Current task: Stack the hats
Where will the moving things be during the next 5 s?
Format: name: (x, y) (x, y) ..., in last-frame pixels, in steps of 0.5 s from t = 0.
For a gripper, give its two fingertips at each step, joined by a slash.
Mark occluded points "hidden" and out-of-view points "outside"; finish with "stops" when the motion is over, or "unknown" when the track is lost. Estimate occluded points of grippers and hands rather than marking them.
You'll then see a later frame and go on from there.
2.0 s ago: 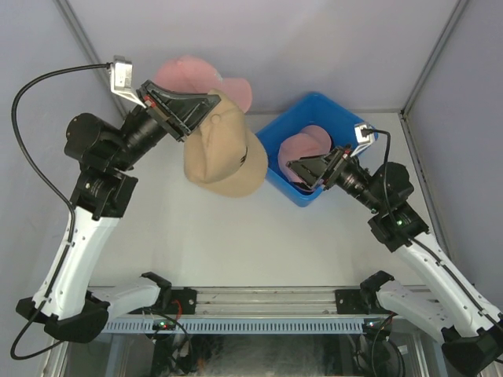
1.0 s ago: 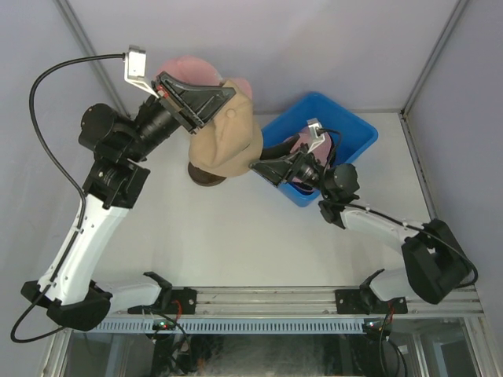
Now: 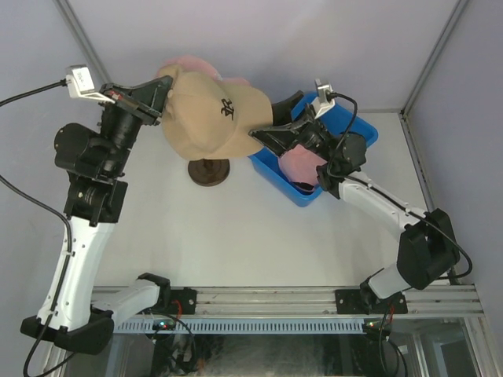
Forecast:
tan baseball cap: (214, 115) (203, 91) (173, 74) (179, 77) (187, 79) (192, 79) stops
robot's left gripper: (168, 76)/(168, 76) (155, 63)/(155, 63) (122, 54)/(122, 54) (126, 56)/(127, 56) (128, 62)/(137, 57) (131, 62)/(146, 54) (127, 63)/(142, 54) (134, 52)/(145, 45) (142, 60)/(151, 54) (139, 64)/(152, 56) (123, 88)/(134, 76)
robot's right gripper: (249, 130)/(249, 111) (226, 96)/(226, 78) (201, 68)/(202, 53) (205, 64)/(209, 53) (213, 59)/(219, 51) (219, 60)/(225, 52) (222, 64)/(228, 57) (225, 71)/(232, 67) (225, 72)/(233, 73) (227, 74)/(236, 77) (224, 75)/(234, 79)

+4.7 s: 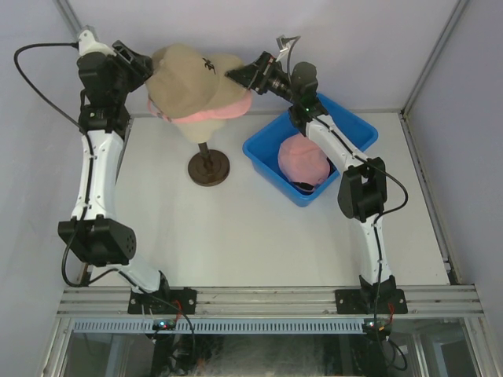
tan baseball cap: (195, 81) (194, 80) (193, 80) (194, 79) (191, 76) (187, 75) (188, 77) (191, 79) (188, 77) (189, 78) (193, 81)
robot's left gripper: (135, 68)/(147, 59) (125, 89)/(134, 77) (138, 90)/(143, 83) (145, 88)/(150, 83) (151, 82)/(151, 81) (143, 76)/(143, 76) (145, 90)/(145, 90) (146, 94)/(147, 93) (145, 97)/(148, 95) (146, 99)/(148, 96) (136, 89)/(141, 85)
robot's right gripper: (226, 75)/(235, 78) (223, 76)/(233, 80) (222, 76)/(232, 80) (221, 74)/(231, 78) (218, 66)/(228, 68) (215, 65)/(224, 67) (219, 64)/(229, 67) (224, 67)/(235, 72) (227, 69)/(239, 78) stops

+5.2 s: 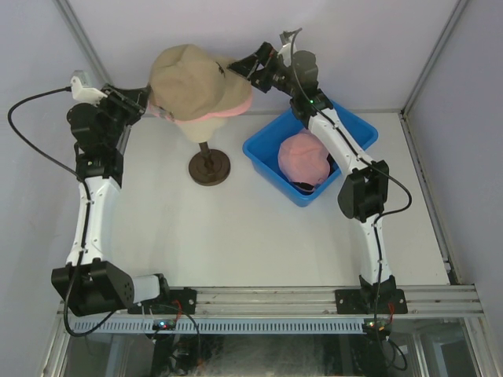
robot's left gripper: (143, 93)/(147, 89) (147, 93)/(151, 90) (143, 84)/(145, 82) (146, 86)/(150, 84) (151, 83)/(151, 83) (147, 87)/(147, 87) (144, 82)/(144, 82) (150, 86)/(150, 86) (149, 89)/(149, 89) stops
robot's right gripper: (228, 68)/(240, 77) (228, 66)/(241, 75) (227, 67)/(239, 76) (225, 65)/(237, 74) (221, 58)/(233, 66) (222, 57)/(234, 65) (224, 59)/(236, 67) (229, 60)/(241, 69) (230, 65)/(243, 76) (235, 68)/(235, 69) (236, 69)/(236, 69)

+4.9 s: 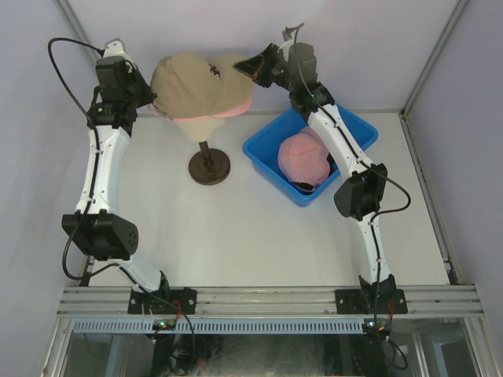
robot's left gripper: (148, 91)/(149, 90) (143, 94)/(149, 91) (143, 95)/(149, 92) (146, 95)/(147, 95) (141, 98)/(148, 95) (130, 105)/(141, 98) (117, 103)/(130, 93) (115, 117)/(126, 108) (164, 149)/(172, 144) (217, 162)/(226, 160) (190, 182)/(200, 177)
robot's right gripper: (236, 69)/(236, 69) (238, 70)/(238, 71) (240, 72)/(241, 72) (250, 81)/(251, 81) (248, 82)/(259, 91) (254, 83)/(265, 92) (259, 81)/(271, 89) (272, 106)/(288, 112) (292, 130)/(309, 135) (311, 140)/(328, 146) (262, 149)/(278, 148)

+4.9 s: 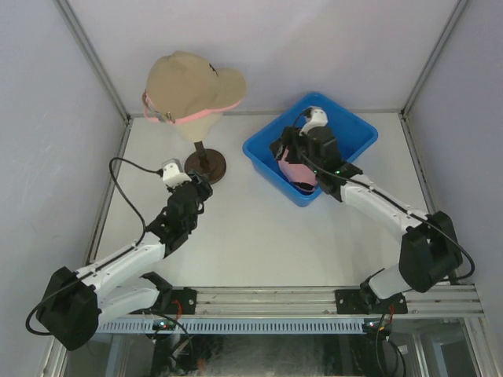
tan baseball cap: (192, 87) (192, 87) (190, 86) (189, 83) (187, 81) (185, 80) (184, 79) (184, 81) (184, 85) stops
pink baseball cap: (192, 92) (192, 92) (190, 90) (189, 88) (187, 86) (185, 85) (184, 85) (184, 87) (184, 91) stops
robot's left gripper: (194, 180)/(204, 175) (172, 185)/(181, 178) (165, 188)/(173, 181) (159, 190)/(166, 182) (160, 194)/(166, 187) (156, 198)/(162, 191) (156, 197)/(162, 190) (155, 198)/(161, 191) (155, 201)/(161, 194) (160, 202)/(169, 192) (158, 174)/(162, 163)
robot's right gripper: (271, 146)/(288, 147) (220, 163)/(236, 156) (193, 146)/(209, 139) (185, 152)/(201, 145) (187, 149)/(202, 145) (187, 144)/(203, 142) (191, 144)/(200, 143) (193, 147)/(202, 146) (204, 164)/(204, 164) (213, 170)/(218, 170) (212, 145)/(218, 145)

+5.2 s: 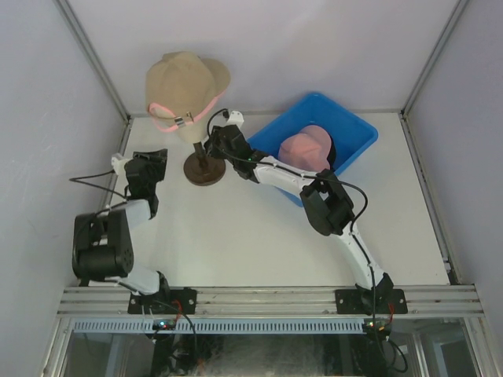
tan baseball cap: (184, 86) (184, 86) (184, 86) (185, 87) (187, 92) (177, 106) (169, 116) stops
pink baseball cap: (184, 92) (184, 92) (184, 92) (185, 93) (187, 99) (178, 112) (170, 122) stops
mannequin head on wooden stand: (191, 123) (191, 123) (191, 123) (192, 124) (194, 128) (185, 142) (180, 150) stops
robot's left gripper: (163, 160)/(165, 150) (176, 146)/(177, 137) (191, 127)/(192, 119) (213, 132)/(213, 126) (219, 135)/(219, 131) (226, 149)/(226, 145) (200, 151)/(200, 147) (183, 174)/(181, 169) (172, 191)/(171, 185) (173, 198)/(172, 192) (177, 204)/(177, 198)
robot's right gripper: (208, 144)/(214, 145) (215, 149)/(222, 149) (210, 146)/(219, 148) (211, 162)/(219, 164) (210, 169)/(219, 171) (204, 185)/(213, 186) (209, 198)/(218, 198) (214, 178)/(223, 178) (203, 162)/(211, 163) (208, 164)/(216, 165) (209, 170)/(217, 171)

